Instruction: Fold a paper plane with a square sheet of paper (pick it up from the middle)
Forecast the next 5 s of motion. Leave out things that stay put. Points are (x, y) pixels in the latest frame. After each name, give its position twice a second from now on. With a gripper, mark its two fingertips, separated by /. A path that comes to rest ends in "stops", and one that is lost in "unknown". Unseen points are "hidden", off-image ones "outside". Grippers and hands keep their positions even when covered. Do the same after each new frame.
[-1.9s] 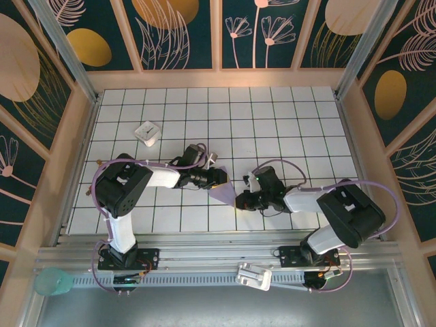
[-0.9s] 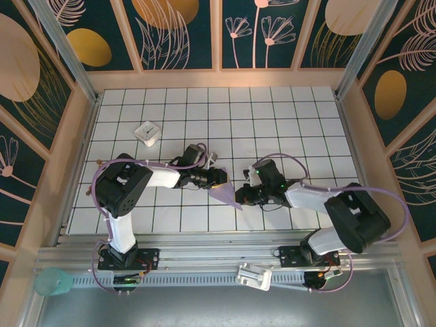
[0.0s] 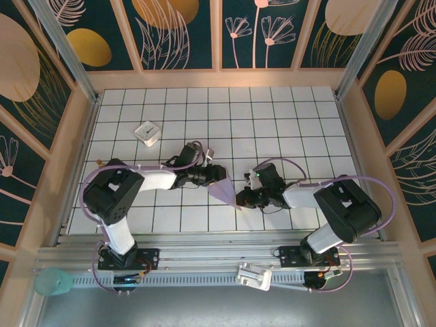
purple folded paper: (222, 186) (222, 186) (222, 186) (222, 186) (222, 186) (222, 185) (221, 185) (223, 186) (223, 186) (228, 182) (250, 164)
robot's left gripper: (220, 179)/(227, 177) (231, 194)/(231, 193) (232, 194)/(232, 194) (227, 190)/(228, 190) (222, 184)/(222, 183) (214, 175)/(214, 175) (200, 160)/(200, 160) (200, 175)/(204, 172) (199, 174)/(204, 171) (199, 174)/(204, 170) (200, 168)/(205, 165)
robot's right gripper: (236, 203)/(236, 203) (236, 203)/(236, 203) (236, 203)/(236, 203) (236, 203)/(236, 203) (237, 203)/(237, 203) (237, 203)/(237, 203) (237, 202)/(237, 202) (235, 191)/(240, 192) (227, 181)/(234, 181) (228, 185)/(229, 185) (252, 160)/(252, 160)

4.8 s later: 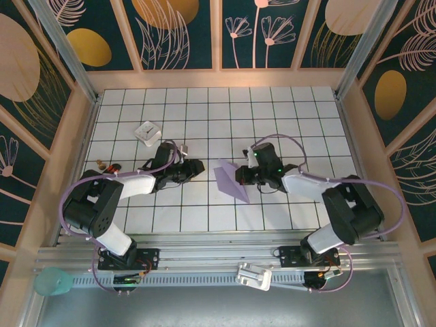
purple folded paper: (232, 180) (279, 140) (253, 173) (239, 182) (265, 163) (274, 164) (245, 172) (235, 176) (234, 176) (236, 176) (238, 178)
robot's left gripper: (200, 172)/(204, 168) (191, 163)/(196, 159) (180, 158)/(185, 153) (178, 158)/(184, 153) (180, 158)/(185, 154) (180, 160)/(185, 156) (180, 160)/(186, 155) (182, 161)/(187, 156) (213, 179)/(218, 176) (226, 172)/(231, 170) (234, 176)/(234, 176)
robot's right gripper: (236, 177)/(236, 177) (273, 142)/(273, 142) (247, 175)/(247, 175) (233, 182)/(233, 182) (276, 152)/(276, 152) (265, 165)/(265, 165) (235, 175)/(235, 174) (215, 178)/(221, 174) (241, 178)/(244, 178) (247, 176)/(251, 176) (251, 173)/(254, 174)

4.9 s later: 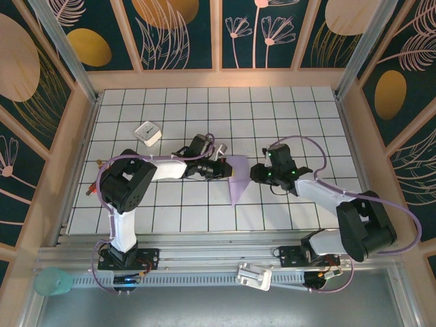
purple folded paper: (238, 176) (236, 182) (237, 182) (237, 182) (235, 182) (233, 182) (232, 183) (233, 183) (226, 186) stops
robot's left gripper: (233, 175)/(233, 174) (225, 179)/(229, 178) (226, 183)/(229, 183) (232, 188)/(232, 188) (226, 188)/(227, 188) (225, 188)/(225, 188) (225, 187)/(225, 187) (224, 187)/(227, 187) (221, 183)/(228, 187) (215, 188)/(223, 193) (221, 194)/(228, 196)
robot's right gripper: (252, 174)/(255, 174) (242, 176)/(246, 177) (252, 170)/(257, 172) (258, 172)/(262, 174) (253, 174)/(258, 176) (241, 183)/(247, 185) (242, 186)/(245, 187) (243, 186)/(243, 186) (236, 188)/(236, 188) stops

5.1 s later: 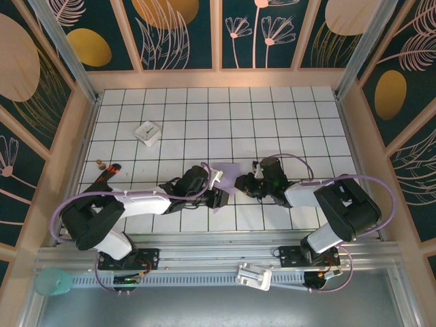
purple folded paper: (224, 183) (223, 184) (223, 184) (221, 184) (221, 184) (221, 184) (221, 184) (221, 185) (222, 188) (225, 190) (230, 192)
robot's left gripper: (223, 195)/(229, 198) (219, 197)/(223, 199) (217, 191)/(224, 194) (218, 189)/(229, 196) (217, 190)/(229, 197) (217, 189)/(226, 195) (218, 190)/(223, 193) (220, 191)/(222, 192) (221, 196)/(222, 196) (224, 196)/(224, 196) (230, 198)/(230, 198)
robot's right gripper: (234, 185)/(237, 187) (232, 181)/(235, 183) (233, 181)/(233, 181) (231, 183)/(231, 183) (231, 182)/(231, 182) (231, 182)/(231, 182) (231, 182)/(231, 182) (231, 182)/(231, 182) (235, 175)/(238, 179) (245, 170)/(249, 173) (244, 169)/(249, 171)

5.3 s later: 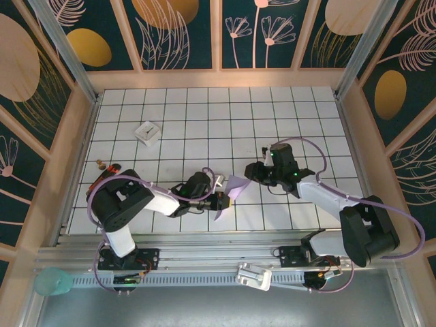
robot's right gripper: (245, 172)/(250, 174) (246, 177)/(251, 179) (243, 183)/(248, 184) (236, 189)/(239, 189) (234, 192)/(236, 193) stops

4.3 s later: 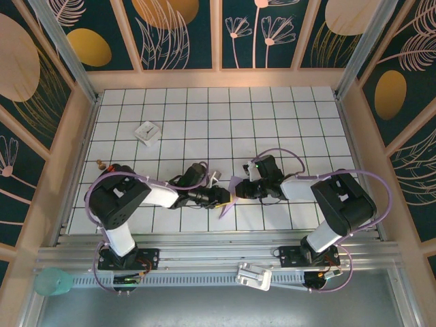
robot's left gripper: (228, 202)/(232, 200) (226, 201)/(231, 201) (226, 205)/(228, 204) (225, 207)/(226, 206) (225, 203)/(228, 203) (233, 210)/(233, 210) (230, 208)/(230, 208) (227, 210)/(228, 210) stops

